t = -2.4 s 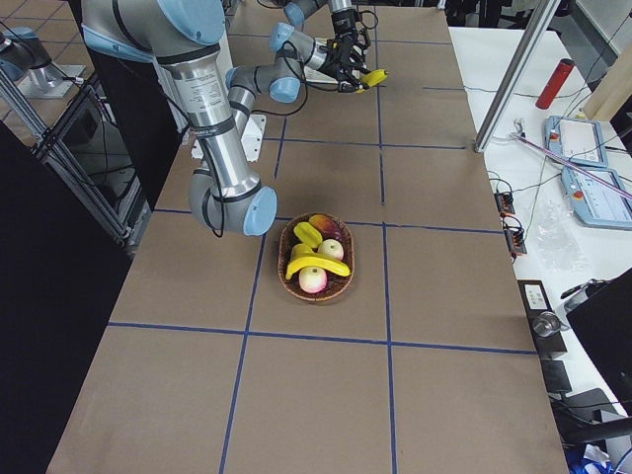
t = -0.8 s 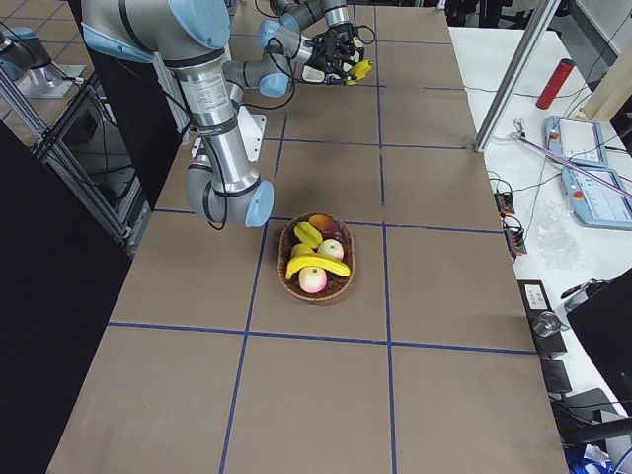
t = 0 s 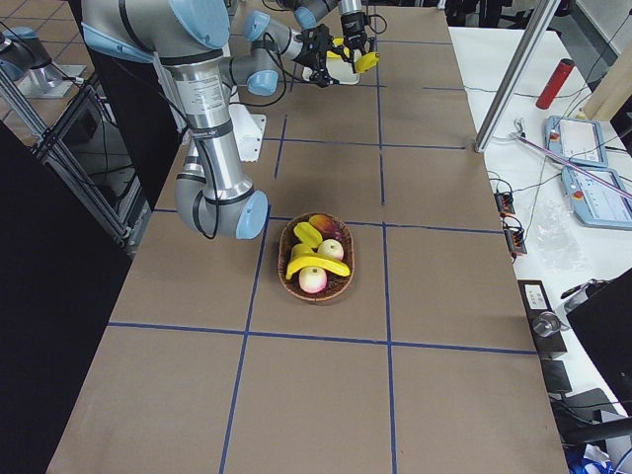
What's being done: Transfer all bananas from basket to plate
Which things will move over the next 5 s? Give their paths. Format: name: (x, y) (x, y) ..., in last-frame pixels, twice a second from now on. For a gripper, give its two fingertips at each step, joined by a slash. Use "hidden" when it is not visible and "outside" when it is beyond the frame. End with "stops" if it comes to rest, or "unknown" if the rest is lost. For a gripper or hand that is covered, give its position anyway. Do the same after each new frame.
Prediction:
yellow banana: (365, 62) (359, 56) (353, 50) (348, 46) (343, 47) (339, 49) stops
robot's left gripper: (356, 74)/(366, 72) (358, 58)/(366, 58) (351, 52)/(356, 54) (341, 50)/(344, 54) (338, 50)/(341, 57) (336, 40)/(339, 53) stops
robot's right gripper: (340, 56)/(337, 83) (330, 81)/(326, 105) (328, 120)/(324, 140) (330, 149)/(325, 168) (332, 175)/(329, 194) (346, 201)/(346, 221) (354, 225)/(356, 248) (343, 249)/(343, 273) (341, 254)/(340, 279) (341, 255)/(341, 279) (341, 261)/(340, 280)

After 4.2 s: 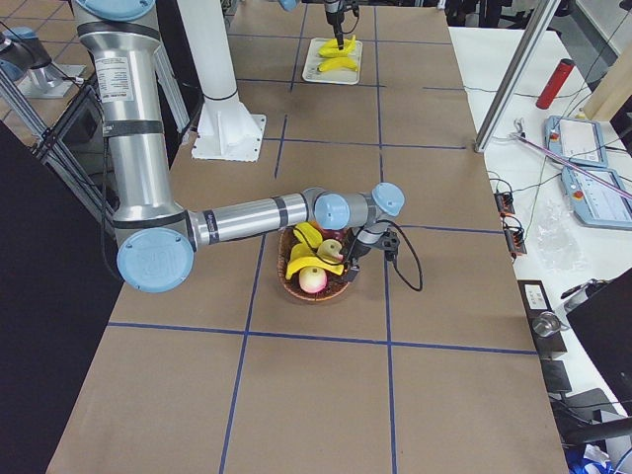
long yellow banana: (318, 264) (318, 263) (319, 262) (322, 245) (329, 209) (346, 166) (372, 117) (379, 88) (371, 75) (366, 68) (362, 67)
robot's left gripper: (337, 37)/(340, 50) (337, 37)/(340, 50) (337, 37)/(340, 50) (337, 37)/(340, 50) (338, 37)/(341, 50) (337, 43)/(341, 54) (336, 51)/(346, 58) (338, 57)/(356, 58) (344, 63)/(366, 59) (349, 64)/(372, 57) (347, 70)/(370, 64)
robot's right gripper: (341, 255)/(340, 279) (341, 257)/(341, 281) (340, 265)/(340, 277) (348, 253)/(348, 264) (351, 219)/(351, 230) (378, 150)/(377, 161) (404, 98)/(403, 110) (406, 71)/(405, 83) (391, 54)/(390, 66) (378, 49)/(377, 61) (375, 46)/(375, 58)

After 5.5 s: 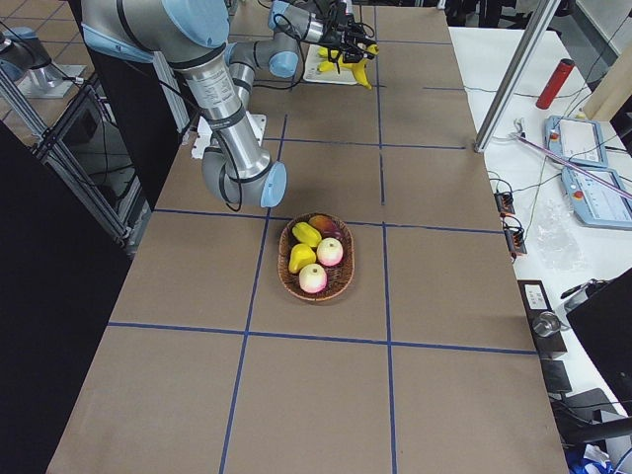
long yellow banana: (361, 67) (358, 66) (357, 66) (357, 66) (359, 64) (362, 62) hidden hidden hidden hidden (334, 48)
robot's left gripper: (340, 75)/(364, 69) (343, 77)/(366, 71) (343, 78)/(366, 72) (349, 80)/(361, 77) (349, 79)/(361, 76) (353, 78)/(365, 74) (357, 71)/(367, 70) (352, 67)/(360, 67) (342, 55)/(347, 57) (342, 43)/(345, 48) (342, 46)/(345, 52)
robot's right gripper: (375, 47)/(374, 58) (370, 47)/(369, 57) (368, 46)/(367, 57) (367, 46)/(366, 57) (360, 37)/(360, 57) (347, 31)/(347, 56) (342, 46)/(344, 70) (355, 76)/(356, 97) (363, 108)/(364, 129) (368, 128)/(370, 150) (369, 132)/(370, 154)

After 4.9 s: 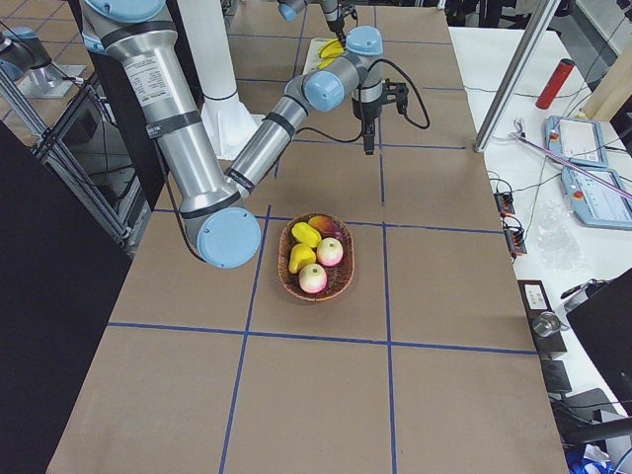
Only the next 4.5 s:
robot's left gripper: (342, 46)/(345, 51) (340, 43)/(345, 54) (344, 27)/(348, 38) outside/(349, 6) outside outside outside stops
robot's right gripper: (368, 132)/(369, 154) (368, 136)/(370, 159) (357, 175)/(361, 200) (348, 220)/(353, 249) (350, 263)/(357, 296) (347, 275)/(353, 309) (334, 286)/(338, 321) (329, 296)/(332, 331) stops

